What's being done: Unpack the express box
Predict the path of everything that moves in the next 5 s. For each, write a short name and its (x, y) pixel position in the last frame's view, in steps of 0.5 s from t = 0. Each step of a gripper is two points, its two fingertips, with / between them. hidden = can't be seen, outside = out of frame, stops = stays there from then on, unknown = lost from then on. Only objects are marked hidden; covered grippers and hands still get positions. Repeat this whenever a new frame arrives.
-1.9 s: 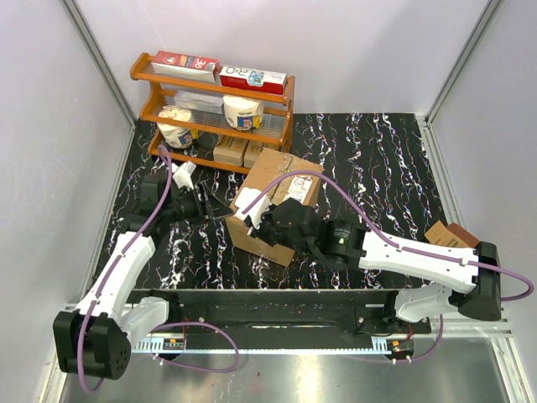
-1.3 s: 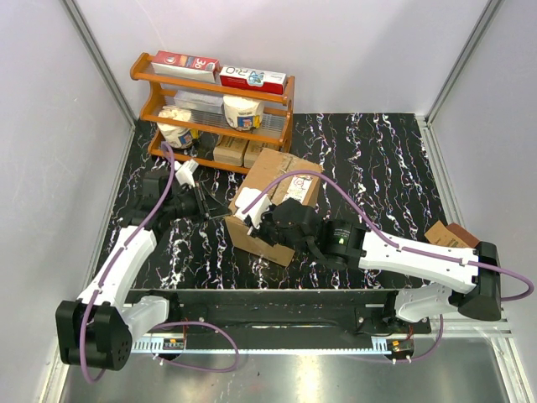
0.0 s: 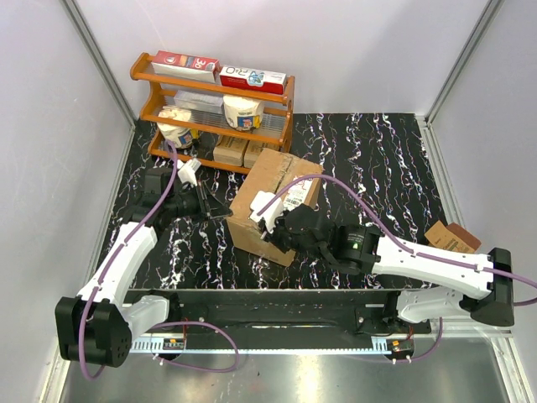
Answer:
taped cardboard express box: (274, 207) (274, 207) (274, 207) (274, 207) (274, 207) (274, 207) (274, 207) (274, 207) (274, 207) (276, 212) (293, 217)
yellow utility knife: hidden hidden hidden hidden hidden hidden hidden hidden hidden (322, 174) (341, 187)
robot's left gripper: (230, 212)/(230, 212) (230, 213)/(231, 213) (229, 213)/(230, 212) (229, 213)/(230, 212) (229, 213)/(230, 212) (230, 213)/(231, 213) (230, 213)/(231, 213) (216, 196)/(232, 193) (214, 221)/(215, 221) (229, 235)/(231, 234) (244, 218)/(247, 217)
robot's right gripper: (263, 227)/(264, 226) (275, 229)/(275, 228) (270, 222)/(271, 221) (248, 220)/(248, 219) (251, 222)/(252, 221) (265, 227)/(265, 226) (279, 228)/(279, 227) (304, 170)/(305, 169) (319, 147)/(320, 147) (316, 163)/(316, 163) (351, 187)/(352, 187)

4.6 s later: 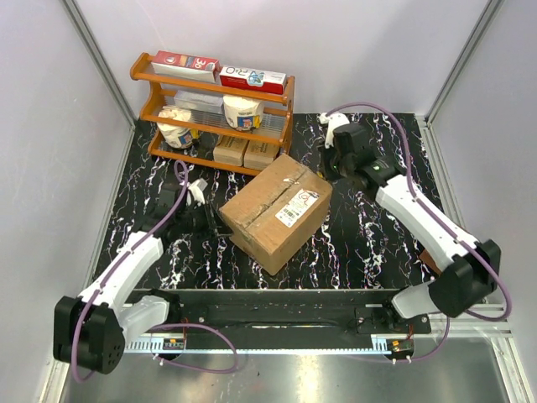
taped cardboard express box: (276, 213) (298, 215) (309, 210) (309, 210) (309, 210) (323, 222) (334, 232) (326, 222) (312, 208) stops
yellow utility knife: (322, 174) (341, 187) hidden hidden hidden (347, 183) hidden hidden (358, 204) (351, 189) (320, 187)
robot's left gripper: (231, 233)/(233, 232) (249, 210)/(252, 209) (241, 205)/(252, 206) (250, 229)/(256, 233) (269, 254)/(273, 258) (272, 239)/(277, 242) (283, 226)/(290, 229) (287, 194)/(296, 195) (282, 166)/(294, 166) (244, 177)/(265, 179) (257, 203)/(272, 200)
robot's right gripper: (321, 168)/(322, 167) (358, 189)/(359, 189) (356, 159)/(357, 159) (339, 131)/(340, 131) (330, 146)/(331, 146) (344, 171)/(345, 171) (361, 194)/(363, 194) (365, 200)/(366, 200) (356, 200)/(357, 200) (365, 172)/(366, 172) (319, 185)/(320, 184)

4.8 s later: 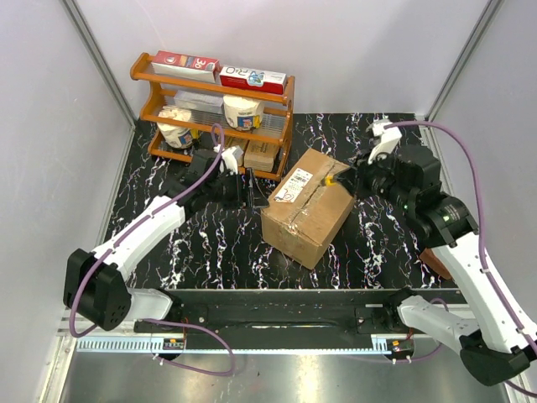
yellow utility knife: (334, 179) (292, 204) (289, 205) (287, 206) (286, 211) (294, 215) (303, 218) (309, 218) (299, 211) (286, 208) (290, 213)
robot's left gripper: (251, 205)/(268, 203) (264, 204)/(270, 203) (268, 204)/(271, 203) (270, 197)/(273, 197) (269, 193)/(271, 194) stops
robot's right gripper: (338, 174)/(339, 174) (296, 197)/(296, 197) (290, 200)/(290, 199) (287, 200)/(288, 199) (284, 206)/(285, 205) (291, 210)/(292, 209) (299, 214)/(300, 213) (310, 220)/(311, 219) (295, 199)/(296, 198) (287, 204)/(287, 203) (289, 209)/(290, 208)

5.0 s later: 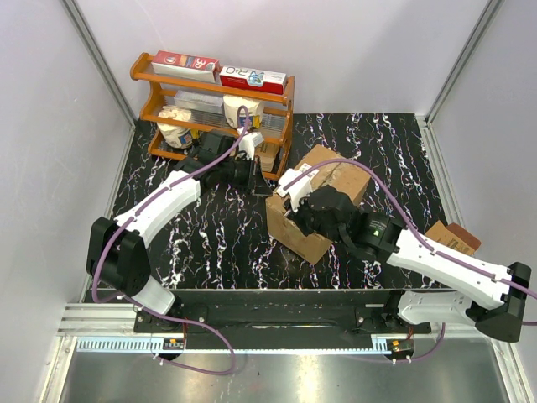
taped cardboard express box: (318, 203) (318, 203) (318, 203) (318, 203) (319, 205) (321, 208) (325, 205) (330, 197) stops
yellow utility knife: (290, 213) (302, 219) (314, 224) (328, 207) hidden hidden hidden hidden (333, 199) (336, 201) (337, 205)
robot's left gripper: (271, 193)/(271, 193) (271, 193)/(271, 193) (272, 193)/(272, 193) (271, 192)/(271, 192) (269, 198)/(271, 199) (274, 208)/(280, 211) (281, 214)/(288, 217) (281, 211)/(292, 214) (282, 199)/(297, 201) stops
robot's right gripper: (289, 210)/(290, 209) (300, 216)/(301, 215) (313, 220)/(314, 219) (326, 211)/(327, 211) (340, 178)/(342, 178) (348, 186)/(349, 186) (348, 185)/(349, 185) (351, 169)/(352, 169) (340, 186)/(341, 186) (338, 195)/(340, 195) (340, 200)/(341, 200)

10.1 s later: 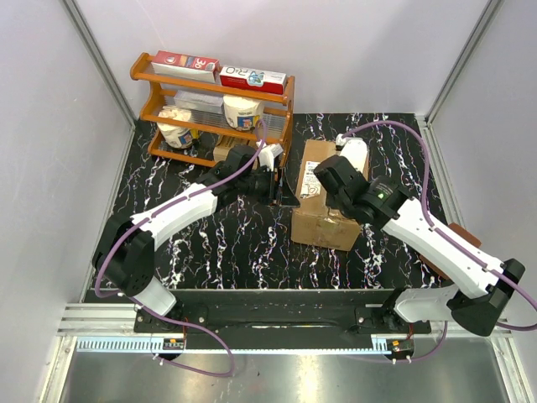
taped cardboard express box: (330, 196) (336, 202) (341, 213) (341, 213) (341, 213) (342, 215) (345, 220) (348, 224) stops
yellow utility knife: hidden (329, 210) (329, 214) (330, 202) (326, 211) (326, 219) (324, 224) (327, 224) hidden (406, 188) hidden
robot's left gripper: (289, 203)/(298, 204) (289, 203)/(298, 204) (289, 203)/(298, 203) (288, 202)/(298, 203) (289, 202)/(298, 203) (289, 202)/(298, 203) (289, 202)/(298, 203) (289, 204)/(298, 204) (282, 201)/(295, 202) (267, 195)/(286, 198) (258, 190)/(278, 191)
robot's right gripper: (336, 192)/(337, 192) (333, 198)/(334, 198) (331, 204)/(332, 204) (334, 192)/(336, 192) (327, 207)/(328, 207) (329, 209)/(330, 209) (325, 214)/(326, 213) (328, 220)/(329, 220) (381, 177)/(382, 177) (406, 183)/(407, 184) (385, 178)/(394, 186)

